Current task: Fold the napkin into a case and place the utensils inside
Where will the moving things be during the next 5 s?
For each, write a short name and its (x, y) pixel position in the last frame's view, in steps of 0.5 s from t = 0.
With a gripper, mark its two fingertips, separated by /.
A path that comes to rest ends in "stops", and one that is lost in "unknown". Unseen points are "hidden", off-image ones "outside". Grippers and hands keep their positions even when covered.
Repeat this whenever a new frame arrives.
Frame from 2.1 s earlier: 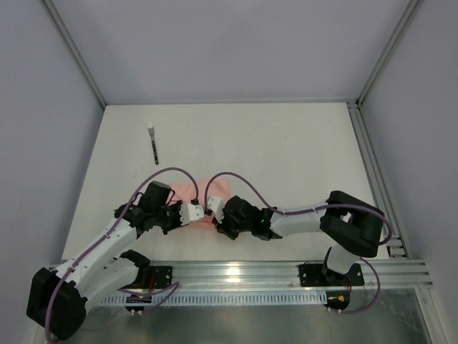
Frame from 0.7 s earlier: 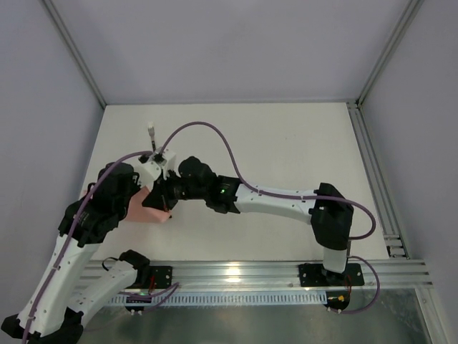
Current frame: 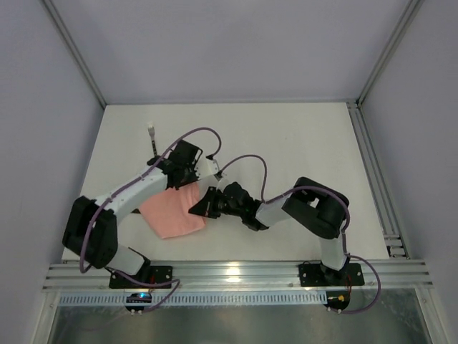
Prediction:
pink napkin: (174, 208) (198, 207) (208, 207) (208, 197) (209, 192) (209, 190) (213, 187) (220, 187) (221, 194) (218, 199) (218, 199)
robot's left gripper: (179, 178)/(179, 178) (224, 179)/(225, 182) (226, 158)/(232, 174) (202, 209)/(203, 235) (205, 198)/(211, 222) (204, 196)/(210, 218) (189, 189)/(197, 202) (171, 183)/(177, 192) (166, 182)/(174, 196) (171, 200)/(175, 219) (181, 211)/(182, 234)
robot's right gripper: (189, 212)/(189, 212) (224, 215)/(224, 215) (226, 217)/(226, 217) (219, 196)/(219, 196) (223, 198)/(223, 198) (221, 194)/(221, 194) (224, 196)/(224, 196) (229, 202)/(229, 202) (233, 211)/(234, 211) (232, 216)/(242, 222) (245, 213)/(255, 214)

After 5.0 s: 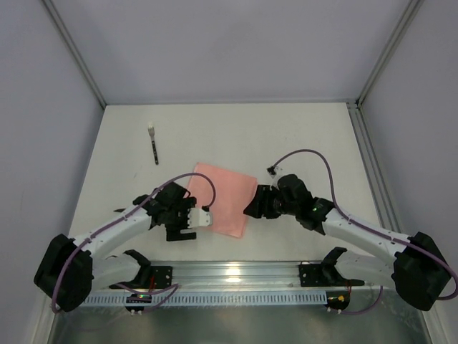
robot's left gripper: (182, 213)/(182, 235) (193, 205)/(192, 223) (194, 217)/(194, 217) (198, 227)/(198, 227) (196, 220)/(195, 237) (180, 167)/(191, 178) (184, 165)/(195, 173) (171, 165)/(182, 172) (176, 172)/(183, 176) (181, 176)/(182, 177) (184, 175)/(184, 175)
robot's right gripper: (245, 212)/(254, 211) (236, 209)/(240, 208) (233, 207)/(235, 207) (235, 207)/(238, 207) (252, 191)/(262, 187) (260, 188)/(269, 190) (250, 182)/(252, 182) (243, 166)/(247, 167) (239, 172)/(245, 172) (240, 172)/(242, 172) (240, 171)/(240, 171)

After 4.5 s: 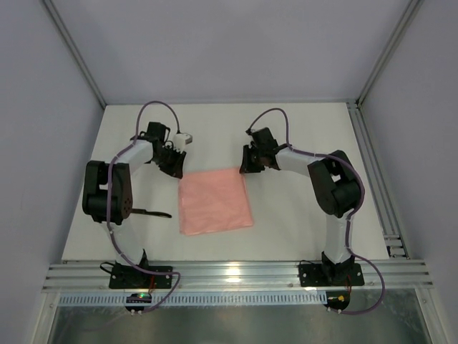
pink napkin: (215, 201) (212, 199) (208, 197) (208, 196) (208, 196) (208, 195) (210, 194) (212, 192) (214, 191) (216, 190) (218, 188)
robot's left gripper: (180, 176)/(182, 177) (185, 175)/(185, 175) (179, 170)/(185, 173) (173, 165)/(182, 176) (182, 214)/(178, 233) (179, 215)/(174, 230) (181, 216)/(178, 225) (185, 214)/(181, 227) (187, 216)/(187, 216) (191, 214)/(191, 214) (192, 210)/(192, 210)
robot's right gripper: (240, 172)/(243, 172) (240, 171)/(240, 171) (240, 171)/(246, 171) (241, 174)/(248, 173) (233, 193)/(240, 191) (233, 195)/(239, 193) (233, 191)/(239, 189) (234, 193)/(239, 191) (232, 194)/(237, 193) (216, 195)/(219, 195) (220, 201)/(225, 200)

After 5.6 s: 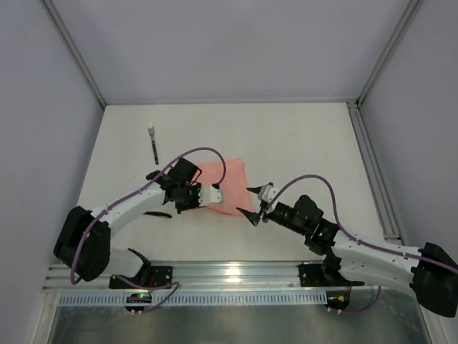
pink napkin: (220, 186) (220, 186) (219, 188) (218, 194) (215, 213) (218, 207) (220, 208) (218, 206) (216, 206) (217, 206) (221, 206)
robot's left gripper: (192, 208)/(192, 208) (192, 210)/(192, 210) (191, 209)/(191, 209) (189, 208)/(189, 217) (179, 204)/(181, 217) (184, 207)/(187, 229) (193, 205)/(194, 223) (193, 216)/(193, 216) (192, 216)/(192, 216) (192, 209)/(192, 209) (193, 196)/(193, 196)
robot's right gripper: (236, 207)/(246, 189) (225, 225)/(233, 206) (214, 215)/(219, 205) (220, 213)/(220, 213) (218, 234)/(218, 234) (218, 229)/(218, 229) (218, 230)/(218, 230) (215, 228)/(218, 223) (222, 194)/(223, 194) (225, 205)/(225, 205) (225, 210)/(225, 210)

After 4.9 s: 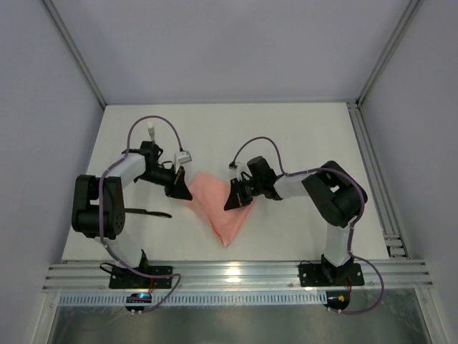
pink napkin: (220, 206) (223, 207) (221, 209) (220, 209) (220, 211) (218, 211) (215, 207) (214, 208) (209, 214) stops
robot's left gripper: (192, 198)/(192, 198) (191, 199)/(191, 199) (190, 202)/(190, 202) (189, 203)/(189, 203) (189, 205)/(189, 205) (188, 207)/(188, 207) (187, 210)/(187, 210) (184, 213)/(184, 213) (180, 217)/(181, 220) (182, 210)/(183, 227) (205, 217)/(203, 241)
robot's right gripper: (225, 209)/(225, 209) (229, 210)/(232, 207) (230, 251)/(233, 229) (222, 258)/(225, 238) (219, 257)/(220, 248) (219, 256)/(221, 249) (232, 232)/(232, 232) (232, 238)/(232, 238) stops

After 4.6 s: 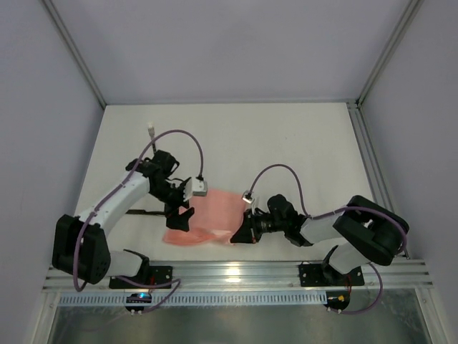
robot's left gripper: (189, 209)/(189, 230) (208, 218)/(204, 242) (205, 230)/(202, 251) (204, 239)/(204, 239) (203, 241)/(203, 241) (204, 240)/(204, 240) (207, 232)/(207, 232) (208, 223)/(208, 223) stops
robot's right gripper: (231, 239)/(231, 239) (230, 239)/(230, 239) (229, 236)/(229, 236) (229, 232)/(229, 232) (231, 232)/(235, 229) (223, 202)/(223, 202) (219, 215)/(219, 215) (219, 217)/(219, 217) (219, 214)/(221, 214) (227, 195)/(232, 194) (250, 202)/(256, 200)

